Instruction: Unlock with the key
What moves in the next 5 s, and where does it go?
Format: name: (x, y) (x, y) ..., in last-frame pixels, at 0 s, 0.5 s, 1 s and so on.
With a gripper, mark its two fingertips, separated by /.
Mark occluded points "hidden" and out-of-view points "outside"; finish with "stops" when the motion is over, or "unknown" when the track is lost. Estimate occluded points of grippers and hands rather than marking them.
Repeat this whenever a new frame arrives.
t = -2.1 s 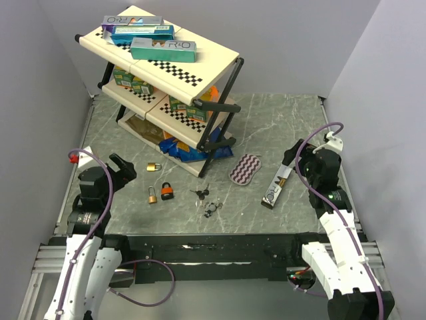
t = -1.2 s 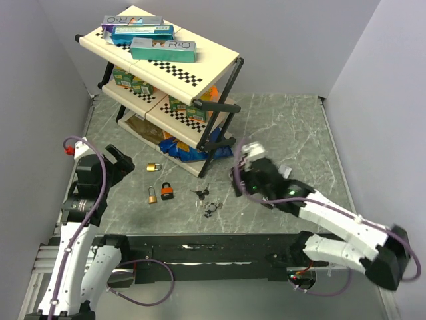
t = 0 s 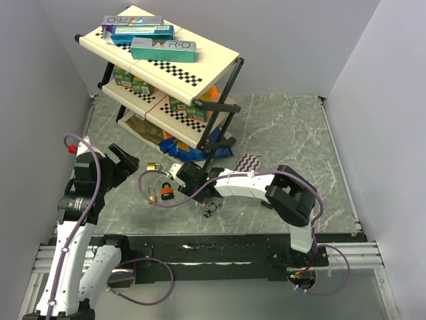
black-headed keys on a ring: hidden hidden hidden hidden (205, 199) (203, 193) (201, 186) (194, 183) (189, 181) stops
robot's left gripper: (118, 174)/(136, 159) (118, 174)/(137, 159) (118, 173)/(137, 159) (120, 173)/(138, 159) (131, 172)/(148, 161) (146, 168)/(161, 165) (162, 166)/(172, 170) (173, 166)/(179, 172) (179, 167)/(183, 171) (181, 166)/(183, 169) (183, 168)/(183, 168)
robot's right gripper: (198, 195)/(202, 187) (197, 195)/(200, 189) (198, 196)/(201, 190) (199, 191)/(199, 191) (203, 192)/(203, 192) (202, 187)/(202, 187) (202, 180)/(202, 180) (192, 173)/(192, 173) (186, 171)/(186, 171) stops

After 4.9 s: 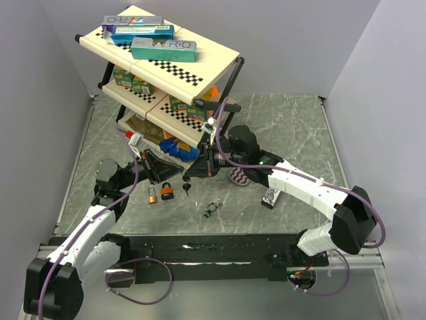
black-headed keys on a ring: (186, 184) (187, 184) (187, 184) (187, 184) (187, 184) (188, 185) (187, 183) (186, 183) (185, 185) (197, 180) (203, 177)
robot's left gripper: (182, 168)/(183, 168) (183, 168)/(183, 168) (183, 168)/(183, 168) (183, 168)/(183, 168) (183, 168)/(183, 168) (183, 168)/(183, 168) (182, 168)/(182, 168) (182, 168)/(182, 168) (182, 168)/(182, 168) (175, 163)/(184, 164) (153, 178)/(168, 170)
robot's right gripper: (185, 173)/(185, 173) (186, 175)/(187, 174) (185, 177)/(187, 175) (182, 181)/(185, 179) (182, 180)/(184, 179) (185, 183)/(188, 182) (184, 180)/(189, 177) (185, 179)/(187, 178) (185, 180)/(185, 180) (194, 175)/(194, 175) (205, 172)/(205, 172)

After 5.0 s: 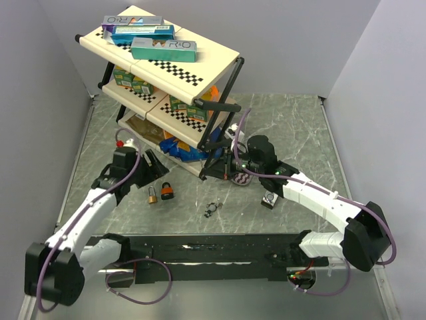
orange and black padlock: (167, 191) (167, 191) (167, 191) (167, 191) (167, 191) (169, 192) (162, 175) (163, 172) stops
black-headed keys on a ring: (203, 177) (206, 181) (204, 183) (203, 183) (204, 184) (202, 188) (192, 191) (182, 194) (177, 196) (177, 195) (176, 192)
robot's left gripper: (153, 178)/(168, 171) (156, 193)/(169, 190) (158, 194)/(172, 191) (159, 194)/(173, 193) (161, 194)/(173, 193) (164, 194)/(175, 193) (159, 177)/(169, 172) (161, 174)/(169, 167) stops
robot's right gripper: (205, 172)/(205, 172) (207, 177)/(207, 177) (205, 179)/(205, 179) (205, 180)/(205, 180) (205, 182)/(205, 182) (203, 184)/(203, 184) (193, 189)/(193, 189) (182, 192)/(182, 192) (175, 191)/(175, 191) (178, 191)/(178, 191) (177, 189)/(177, 189)

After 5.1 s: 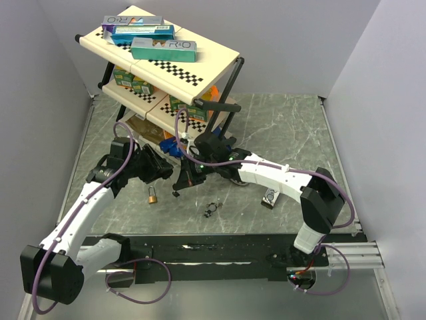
orange and black padlock: (165, 171) (165, 171) (165, 170) (165, 169) (164, 167) (164, 165) (163, 162) (161, 156) (159, 154) (156, 147) (157, 141)
black-headed keys on a ring: (176, 191) (175, 188) (175, 188) (173, 185) (172, 182) (171, 179) (169, 175) (167, 171) (166, 167) (163, 167) (161, 163)
robot's left gripper: (164, 173)/(171, 166) (164, 173)/(172, 166) (164, 173)/(171, 166) (164, 171)/(171, 165) (163, 169)/(171, 162) (163, 167)/(171, 161) (162, 165)/(169, 158) (160, 161)/(167, 154) (160, 157)/(167, 150) (157, 153)/(164, 148) (157, 146)/(163, 142)
robot's right gripper: (176, 188)/(176, 188) (175, 184)/(175, 184) (175, 184)/(175, 184) (175, 181)/(175, 181) (173, 178)/(173, 178) (173, 175)/(173, 175) (170, 170)/(170, 170) (167, 165)/(167, 165) (167, 161)/(167, 161) (164, 160)/(164, 160) (162, 155)/(162, 155)

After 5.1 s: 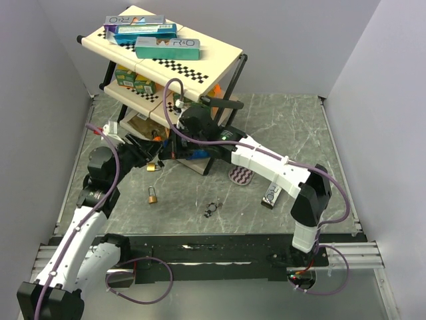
orange and black padlock: (157, 140) (156, 138) (158, 139) (164, 147) (174, 163) (182, 177) (183, 179) (183, 178) (184, 177) (178, 175) (171, 173)
black-headed keys on a ring: (160, 162) (158, 163) (161, 163) (166, 168) (170, 181) (172, 193) (173, 197) (174, 197) (173, 196) (168, 194) (163, 190)
robot's left gripper: (157, 146)/(163, 142) (155, 144)/(161, 141) (156, 144)/(162, 142) (162, 153)/(169, 150) (171, 166)/(178, 167) (180, 177)/(183, 181) (181, 179)/(183, 182) (181, 179)/(183, 182) (180, 178)/(182, 181) (170, 171)/(177, 175) (162, 170)/(171, 174)
robot's right gripper: (162, 156)/(162, 156) (159, 155)/(159, 155) (160, 155)/(160, 155) (168, 159)/(178, 158) (185, 156)/(196, 149) (183, 170)/(188, 158) (182, 175)/(185, 163) (183, 174)/(186, 164) (185, 169)/(186, 167) (180, 165)/(180, 165) (173, 163)/(173, 163)

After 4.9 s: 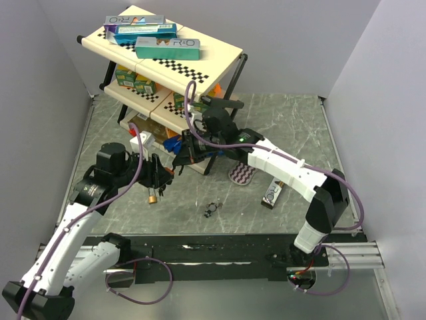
orange and black padlock: (171, 173) (169, 174) (158, 173) (147, 171) (136, 170) (121, 164) (102, 153) (100, 144) (100, 143) (101, 143) hidden
black-headed keys on a ring: (162, 190) (165, 189) (156, 187) (147, 186) (138, 184) (126, 180) (107, 166) (104, 158) (104, 158) (104, 159) hidden
robot's left gripper: (163, 170)/(172, 174) (164, 170)/(173, 174) (158, 171)/(167, 173) (138, 171)/(147, 169) (133, 172)/(142, 169) (117, 167)/(127, 164) (96, 155)/(106, 154) (95, 145)/(105, 144) (94, 147)/(113, 143) (83, 134)/(105, 124) (121, 166)/(143, 158)
robot's right gripper: (174, 163)/(174, 163) (171, 164)/(177, 162) (181, 170)/(192, 167) (189, 172)/(200, 169) (196, 176)/(208, 172) (200, 169)/(212, 165) (200, 170)/(212, 165) (196, 168)/(208, 163) (195, 168)/(207, 163) (200, 170)/(211, 163) (220, 197)/(231, 191)

